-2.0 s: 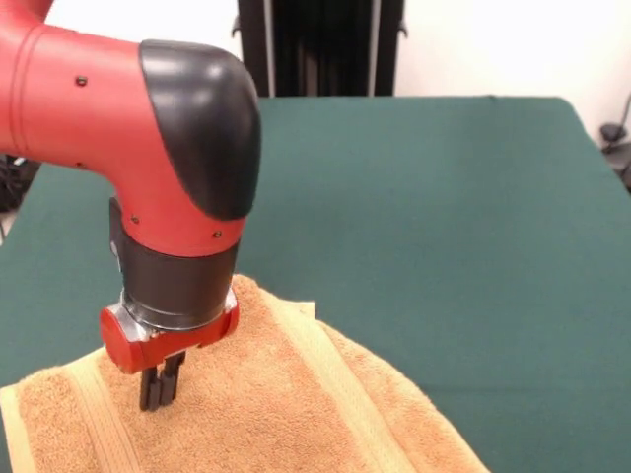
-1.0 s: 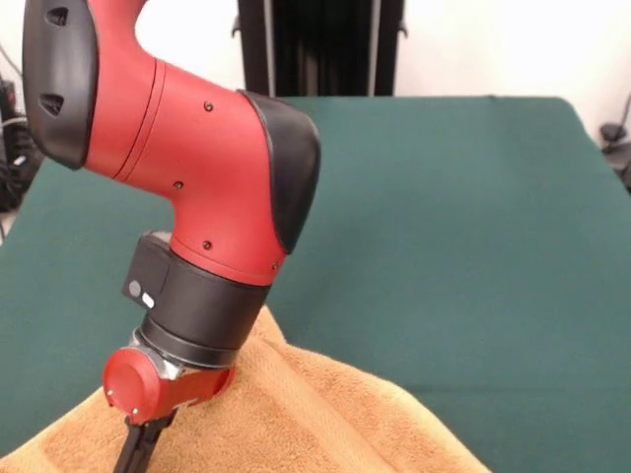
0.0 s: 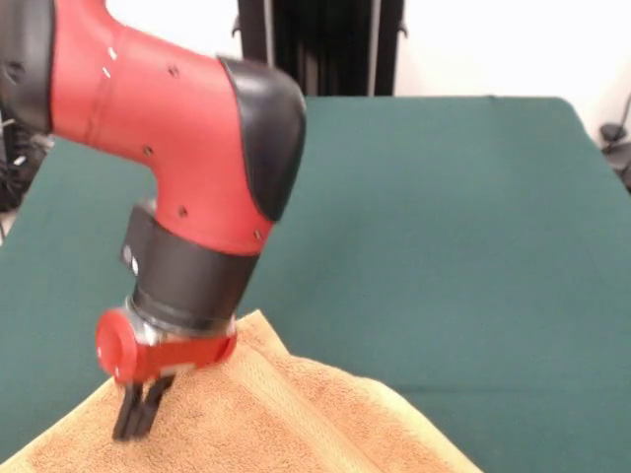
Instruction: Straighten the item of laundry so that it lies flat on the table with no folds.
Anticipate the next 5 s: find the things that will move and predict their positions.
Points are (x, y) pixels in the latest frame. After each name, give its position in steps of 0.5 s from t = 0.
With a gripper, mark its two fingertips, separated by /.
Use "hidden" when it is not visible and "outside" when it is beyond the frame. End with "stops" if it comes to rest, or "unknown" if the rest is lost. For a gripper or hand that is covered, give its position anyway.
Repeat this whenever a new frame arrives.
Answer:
gripper: (133, 438)/(133, 438) (165, 283)/(165, 283) (157, 201)/(157, 201) (203, 197)/(203, 197) (248, 206)/(248, 206) (257, 253)/(257, 253) (262, 290)/(262, 290) (274, 303)/(274, 303) (292, 313)/(292, 313) (306, 329)/(306, 329) (303, 333)/(303, 333)

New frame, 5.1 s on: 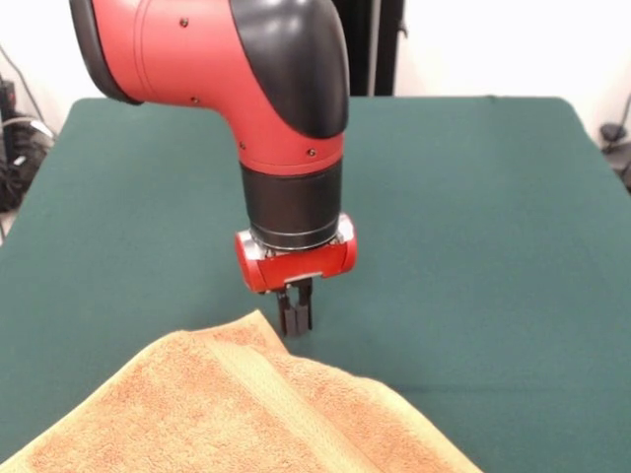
gripper: (302, 333)/(302, 333) (291, 326)/(291, 326) (280, 326)/(280, 326) (276, 327)/(276, 327) (259, 345)/(259, 345) (255, 360)/(255, 360) (251, 367)/(251, 367) (251, 356)/(251, 356) (251, 341)/(251, 341) (252, 340)/(252, 340) (270, 301)/(270, 301)

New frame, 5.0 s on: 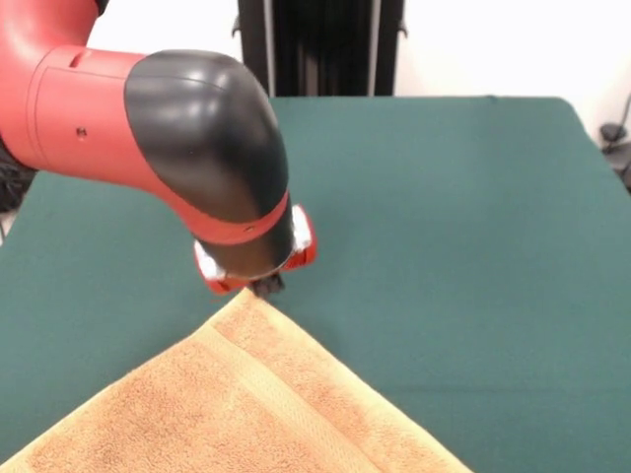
gripper: (270, 301)/(270, 301) (291, 242)/(291, 242) (289, 211)/(289, 211) (251, 184)/(251, 184) (224, 238)/(224, 238) (226, 287)/(226, 287) (246, 303)/(246, 303) (271, 325)/(271, 325) (271, 332)/(271, 332) (271, 334)/(271, 334) (300, 263)/(300, 263)

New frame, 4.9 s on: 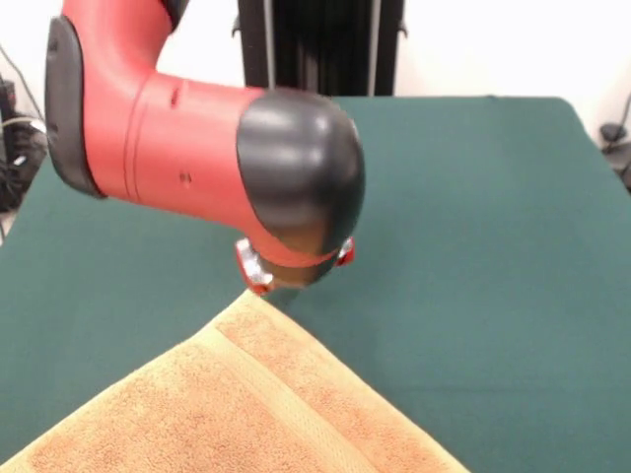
gripper: (277, 319)/(277, 319) (322, 221)/(322, 221) (327, 234)/(327, 234) (288, 247)/(288, 247) (261, 249)/(261, 249) (249, 309)/(249, 309) (234, 394)/(234, 394) (247, 408)/(247, 408) (258, 395)/(258, 395) (272, 368)/(272, 368) (274, 367)/(274, 367)

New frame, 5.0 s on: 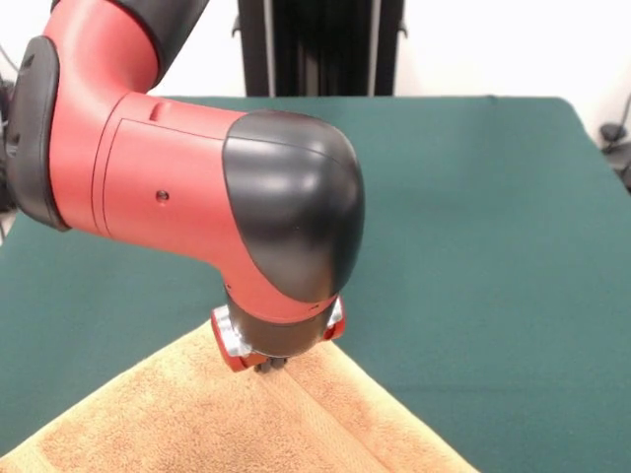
gripper: (274, 366)/(274, 366) (277, 351)/(277, 351) (282, 289)/(282, 289) (271, 259)/(271, 259) (224, 223)/(224, 223) (172, 211)/(172, 211) (153, 323)/(153, 323) (144, 406)/(144, 406) (223, 408)/(223, 408) (237, 402)/(237, 402) (245, 400)/(245, 400)

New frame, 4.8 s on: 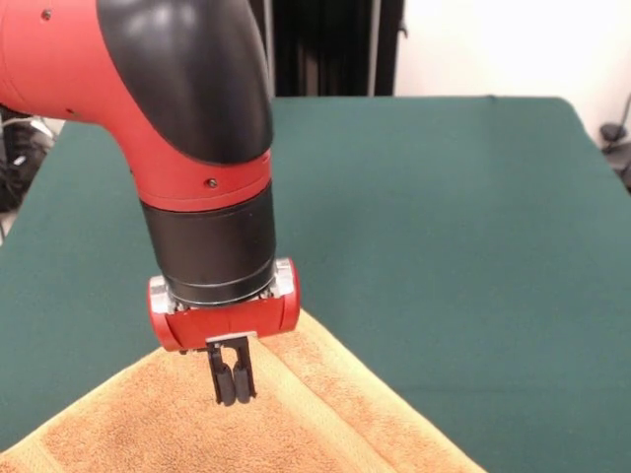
orange towel: (240, 406) (240, 406) (239, 407) (239, 407) (239, 407) (239, 407) (239, 406) (239, 396) (236, 390) stops
gripper: (241, 400)/(241, 400) (245, 407)/(245, 407) (232, 430)/(232, 430) (232, 432)/(232, 432) (230, 435)/(230, 435) (231, 431)/(231, 431) (232, 426)/(232, 426) (231, 381)/(231, 381) (222, 332)/(222, 332) stops

